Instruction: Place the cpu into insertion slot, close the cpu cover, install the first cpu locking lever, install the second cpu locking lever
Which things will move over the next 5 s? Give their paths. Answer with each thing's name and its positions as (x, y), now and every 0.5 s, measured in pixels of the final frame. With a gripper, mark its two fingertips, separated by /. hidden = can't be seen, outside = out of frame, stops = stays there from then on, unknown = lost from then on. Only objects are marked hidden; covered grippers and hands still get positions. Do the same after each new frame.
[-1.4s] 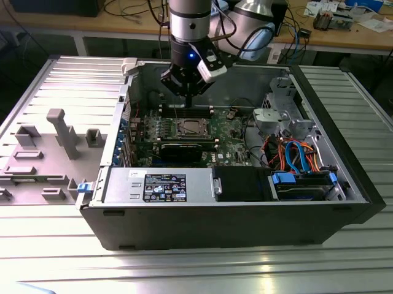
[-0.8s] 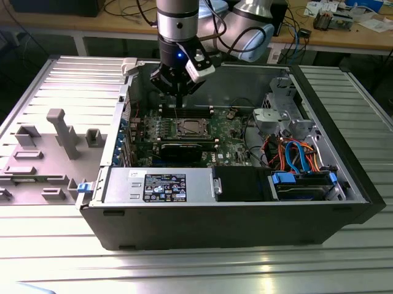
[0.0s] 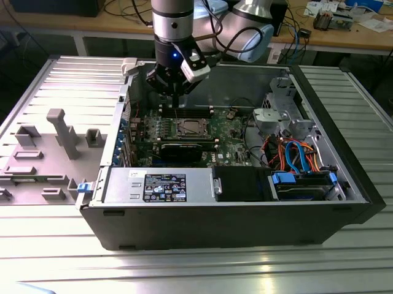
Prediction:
metal cpu locking lever: (176, 111) (176, 111) (176, 111) (176, 111) (177, 111) (182, 112) (186, 113) stops
gripper: (176, 107)/(176, 107) (174, 107)/(174, 107) (171, 107)/(170, 107) (170, 108)/(170, 108) (169, 107)/(169, 107) (169, 106)/(169, 106) (170, 104)/(170, 104) (180, 106)/(179, 106) (180, 106)/(180, 106) (182, 107)/(182, 107) (184, 107)/(184, 107)

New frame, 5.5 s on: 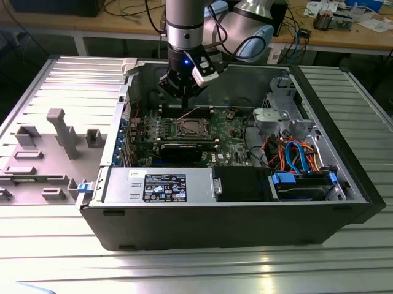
gripper: (185, 108)/(185, 108) (185, 108)/(185, 108) (185, 108)/(185, 108) (185, 108)/(185, 108) (188, 109)/(188, 109) (189, 110)/(189, 110) (190, 110)/(190, 110) (192, 110)/(192, 110) (194, 111)/(194, 111) (196, 112)/(196, 112) (197, 114)/(196, 114)

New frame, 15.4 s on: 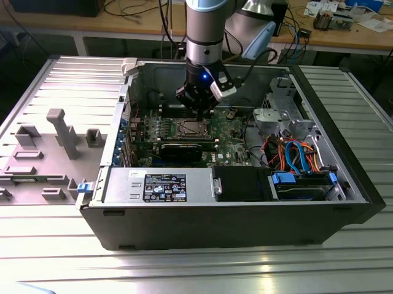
gripper: (199, 119)/(199, 119) (200, 123)/(200, 123) (200, 124)/(200, 124) (200, 127)/(200, 127) (199, 126)/(199, 126) (198, 127)/(198, 127) (197, 131)/(197, 131) (191, 132)/(191, 132) stops

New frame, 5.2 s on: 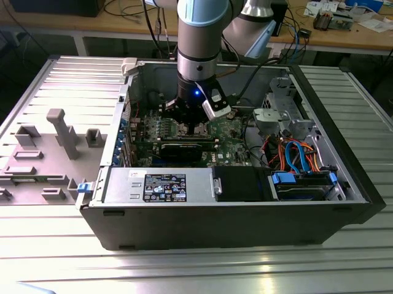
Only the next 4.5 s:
gripper: (191, 132)/(191, 132) (189, 134)/(188, 134) (186, 134)/(186, 134) (186, 133)/(186, 133) (184, 133)/(183, 133) (183, 133)/(182, 133) (182, 135)/(182, 135) (179, 135)/(179, 135) stops

